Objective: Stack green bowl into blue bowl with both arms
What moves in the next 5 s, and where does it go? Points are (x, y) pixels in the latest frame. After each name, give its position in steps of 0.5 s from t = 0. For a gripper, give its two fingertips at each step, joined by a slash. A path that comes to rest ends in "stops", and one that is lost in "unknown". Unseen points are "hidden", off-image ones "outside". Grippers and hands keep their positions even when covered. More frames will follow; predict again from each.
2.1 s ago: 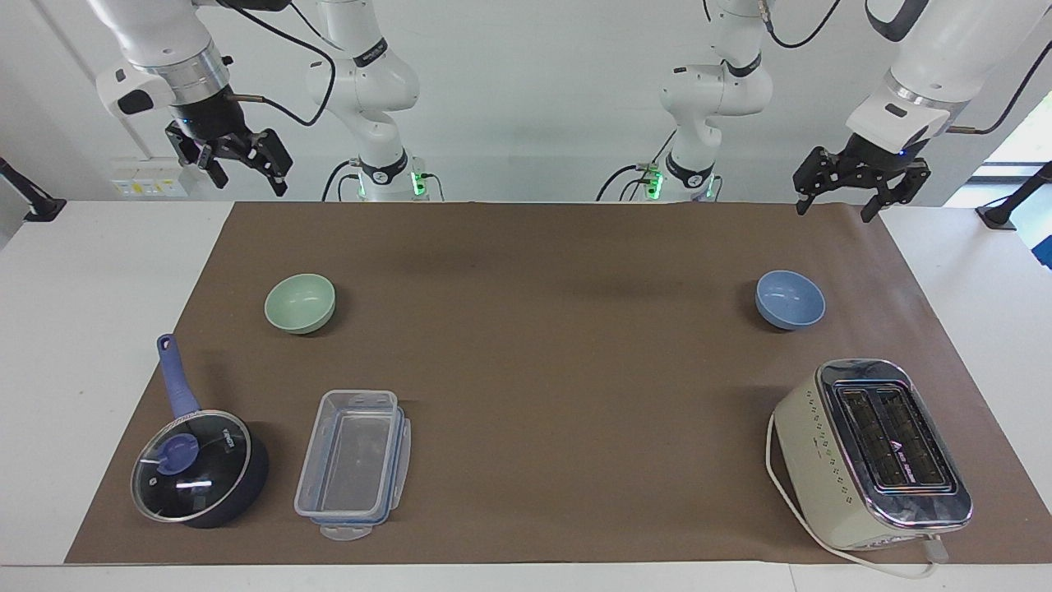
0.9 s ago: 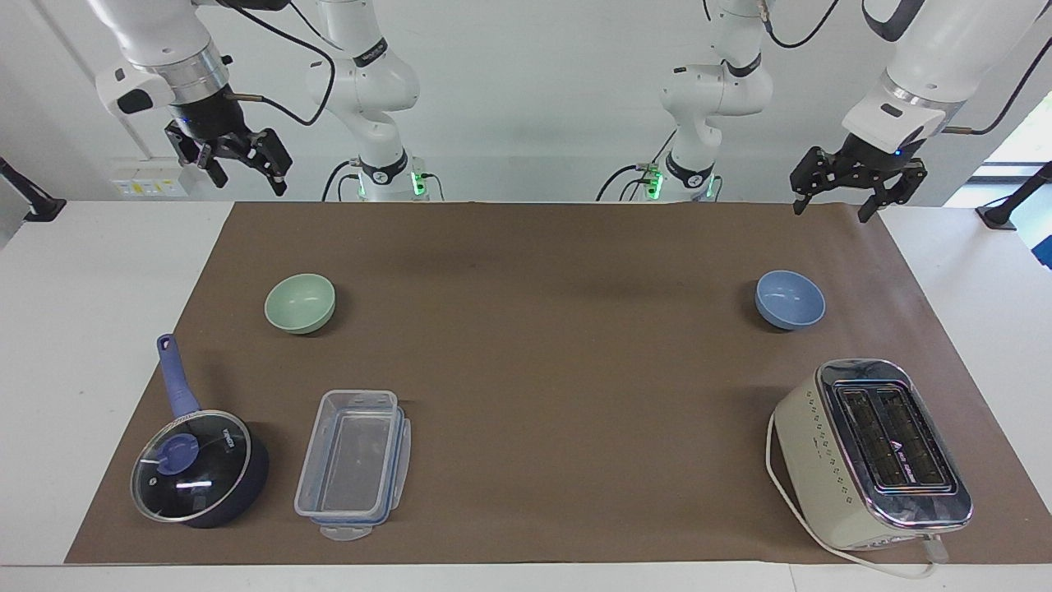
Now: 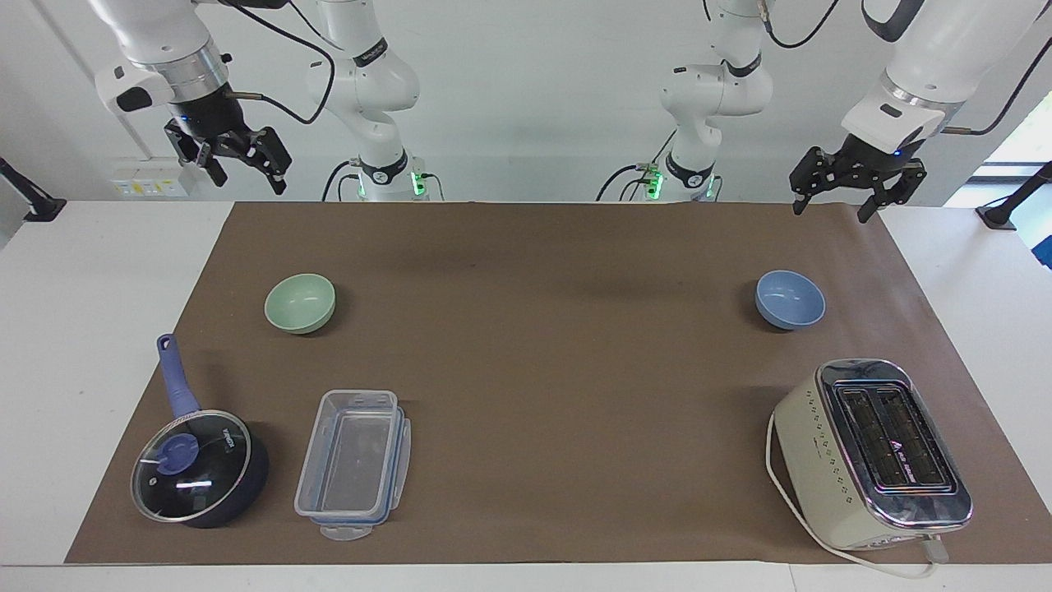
robot's left gripper: (802, 210)/(862, 217) (802, 210)/(862, 217) (803, 211)/(862, 217) (801, 211)/(861, 218) (806, 211)/(863, 218) (825, 235)/(876, 246) (847, 257)/(893, 270) (830, 279)/(868, 292) (813, 292)/(844, 304) (804, 306)/(835, 315) (809, 312)/(823, 316)

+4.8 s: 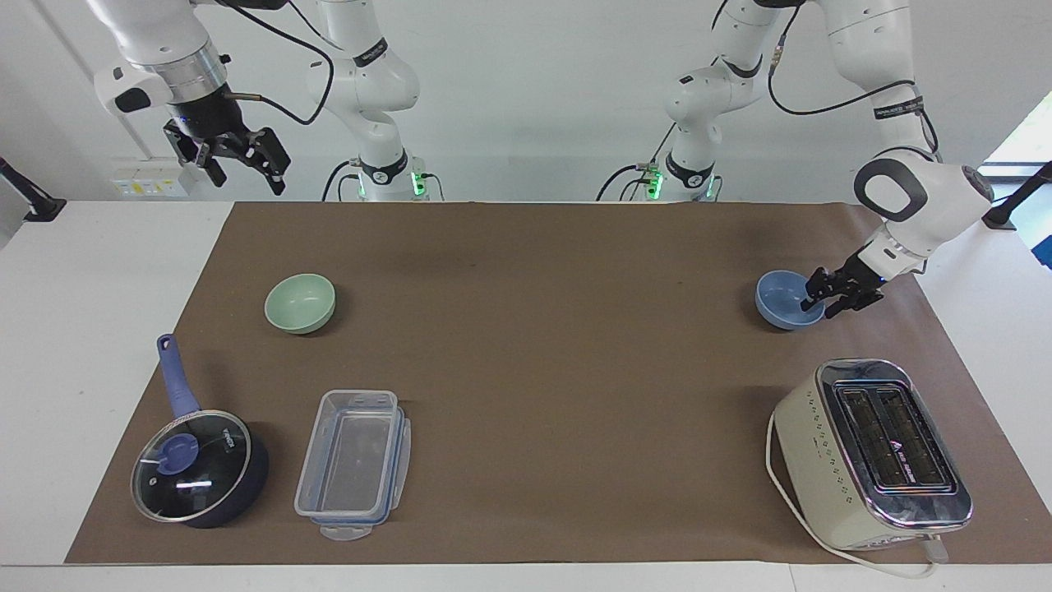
blue bowl: (791, 299) (786, 303) (773, 299) (750, 297) (676, 303) (603, 302) (554, 305) stops
robot's left gripper: (806, 309)/(831, 316) (811, 315)/(813, 316) (814, 316)/(816, 316) (781, 312)/(783, 313) (705, 315)/(706, 316) (627, 313)/(630, 313) (582, 316)/(584, 317) (569, 317)/(584, 320) (607, 308)/(651, 315) (705, 281)/(755, 289) (796, 214)/(857, 224)
robot's right gripper: (223, 182)/(278, 190) (225, 182)/(280, 190) (225, 182)/(280, 190) (225, 181)/(279, 189) (225, 181)/(279, 189) (225, 181)/(280, 189) (225, 181)/(280, 189) (225, 181)/(279, 189) (222, 188)/(277, 194) (236, 251)/(291, 246) (235, 302)/(283, 292)

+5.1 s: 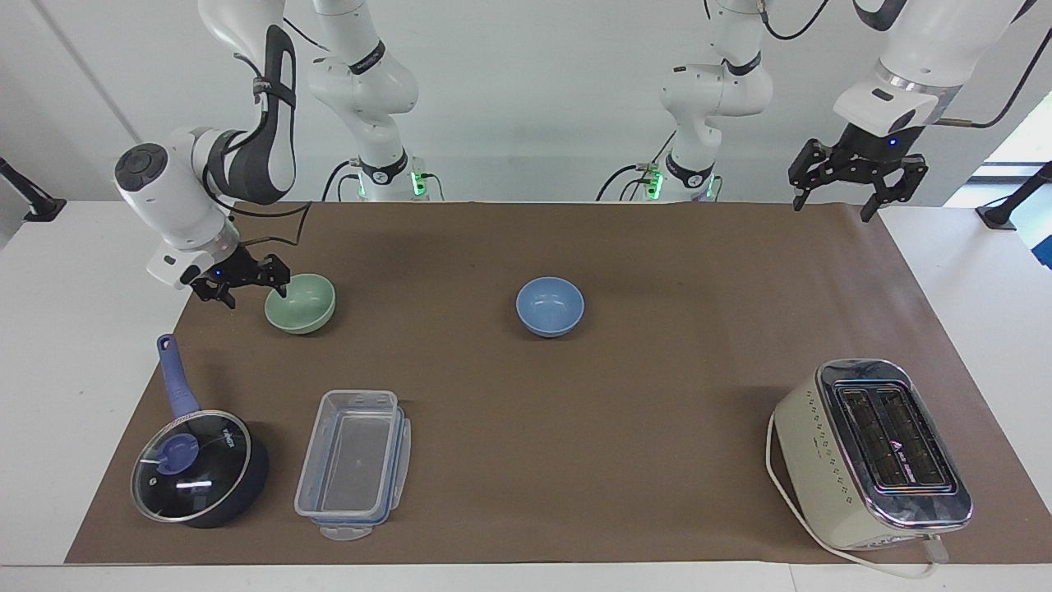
green bowl: (299, 303) (299, 303) (302, 303) (301, 304) (309, 282) (379, 276) (474, 278) (533, 287) (548, 294) stops
robot's right gripper: (235, 305)/(282, 295) (244, 318)/(289, 308) (258, 318)/(281, 313) (269, 315)/(271, 315) (264, 287)/(266, 286) (338, 280)/(340, 280) (436, 278)/(438, 278) (499, 280)/(501, 280) (515, 294)/(517, 294) stops

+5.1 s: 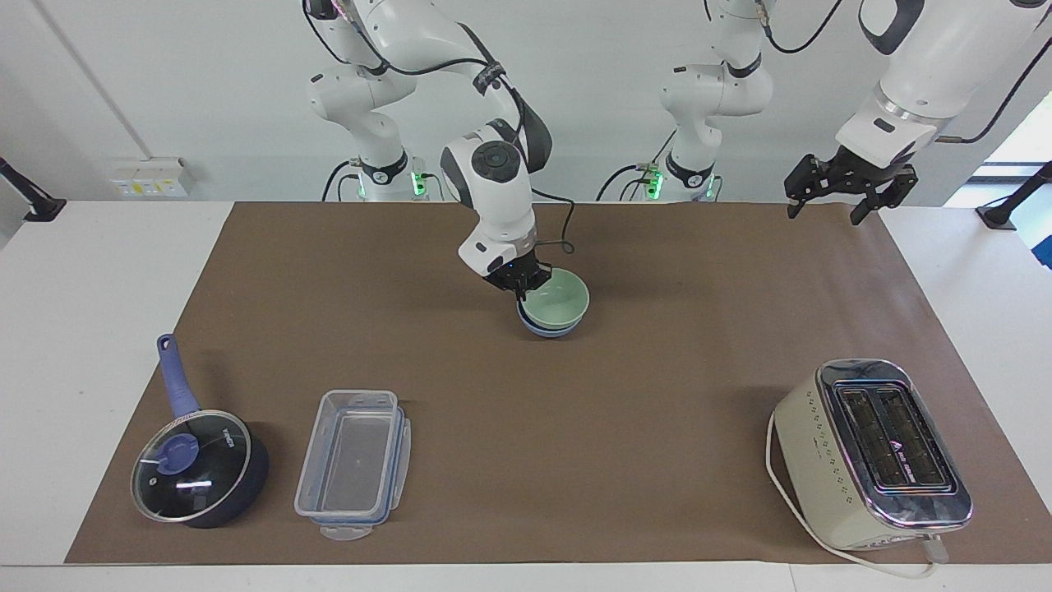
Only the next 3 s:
robot's right gripper: (521, 298)/(523, 298) (519, 298)/(522, 298) (495, 297)/(530, 298) (416, 294)/(465, 299) (335, 238)/(388, 247) (259, 192)/(314, 202) (229, 190)/(285, 199)

